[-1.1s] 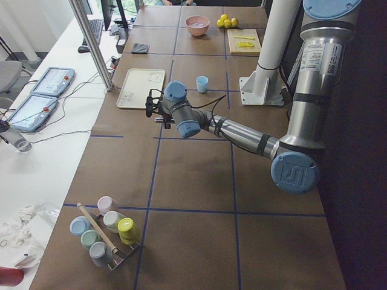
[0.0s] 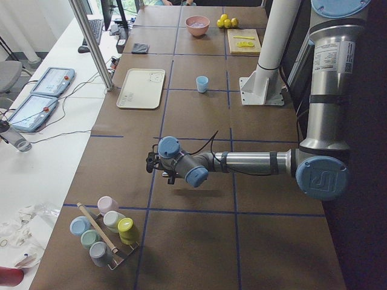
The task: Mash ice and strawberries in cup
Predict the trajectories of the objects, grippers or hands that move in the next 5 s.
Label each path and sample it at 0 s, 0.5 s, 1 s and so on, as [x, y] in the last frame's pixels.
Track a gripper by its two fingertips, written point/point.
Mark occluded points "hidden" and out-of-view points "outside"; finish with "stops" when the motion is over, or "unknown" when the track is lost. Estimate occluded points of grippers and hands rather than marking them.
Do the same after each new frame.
steel muddler with black tip: [184, 176] [186, 186] [186, 193] [187, 196] [187, 198] stops
robot's left gripper: [173, 179]/[174, 174] [174, 191]/[175, 186] [175, 196]/[176, 191] [176, 200]/[176, 194] [175, 202]/[176, 196] [174, 204]/[176, 194] [171, 209]/[174, 190] [164, 211]/[170, 192] [156, 213]/[163, 192] [158, 217]/[164, 195] [159, 219]/[164, 196]

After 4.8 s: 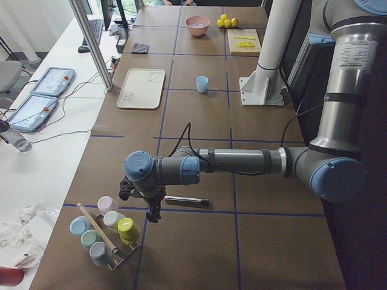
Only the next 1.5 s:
robot's left gripper: [159, 218]/[164, 196] [159, 219]/[164, 197] [160, 221]/[165, 199] [164, 225]/[169, 202]

